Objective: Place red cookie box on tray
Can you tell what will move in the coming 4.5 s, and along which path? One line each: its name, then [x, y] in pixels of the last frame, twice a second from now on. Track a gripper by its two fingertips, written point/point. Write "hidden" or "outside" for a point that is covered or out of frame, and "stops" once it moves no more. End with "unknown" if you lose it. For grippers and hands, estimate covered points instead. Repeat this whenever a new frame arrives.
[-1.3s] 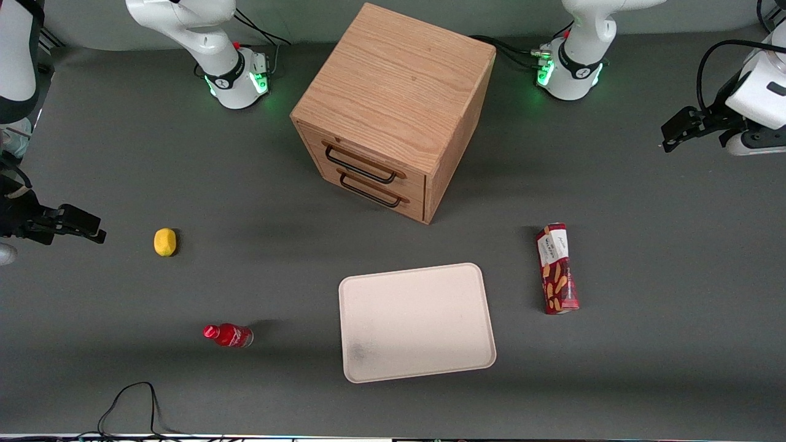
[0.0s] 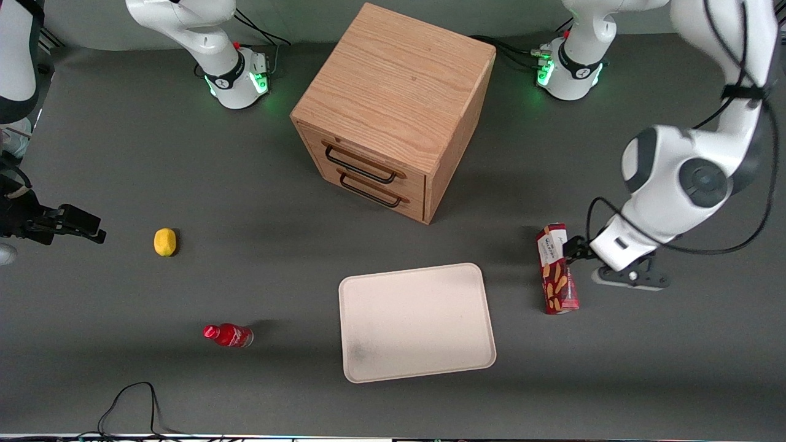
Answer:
red cookie box: [558, 269] [558, 269] [560, 269] [536, 278] [508, 289] [474, 309] [472, 314] stops
gripper: [569, 260]/[609, 265] [547, 273]/[575, 276] [561, 274]/[563, 274] [565, 274]/[567, 274] [513, 298]/[514, 298] [478, 317]/[479, 317] [475, 322]/[479, 321] [466, 327]/[495, 326] [554, 287]/[600, 283] [658, 191]/[708, 187]

